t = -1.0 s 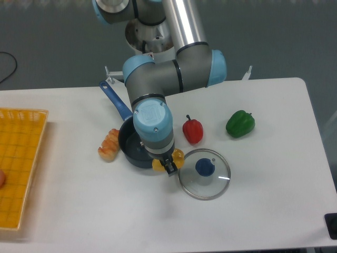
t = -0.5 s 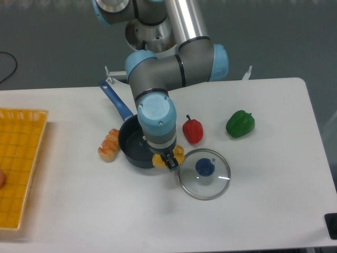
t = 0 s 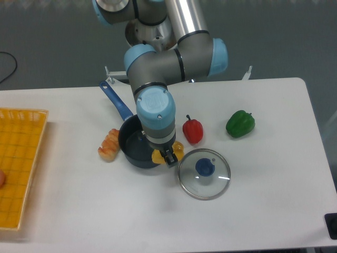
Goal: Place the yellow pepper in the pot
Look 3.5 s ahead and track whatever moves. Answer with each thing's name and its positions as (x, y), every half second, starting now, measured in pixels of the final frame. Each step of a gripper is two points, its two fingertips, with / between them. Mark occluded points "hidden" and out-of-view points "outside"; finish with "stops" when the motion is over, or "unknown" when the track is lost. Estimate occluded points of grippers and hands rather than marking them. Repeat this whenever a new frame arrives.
yellow pepper: (167, 152) (157, 145) (149, 139) (146, 136) (145, 136) (144, 139) (144, 142) (145, 144)
gripper: (168, 159)/(160, 143) (155, 150)/(149, 134) (146, 144)/(141, 128) (145, 142)/(139, 126) (145, 143)/(139, 126) (143, 146)/(138, 129) stops

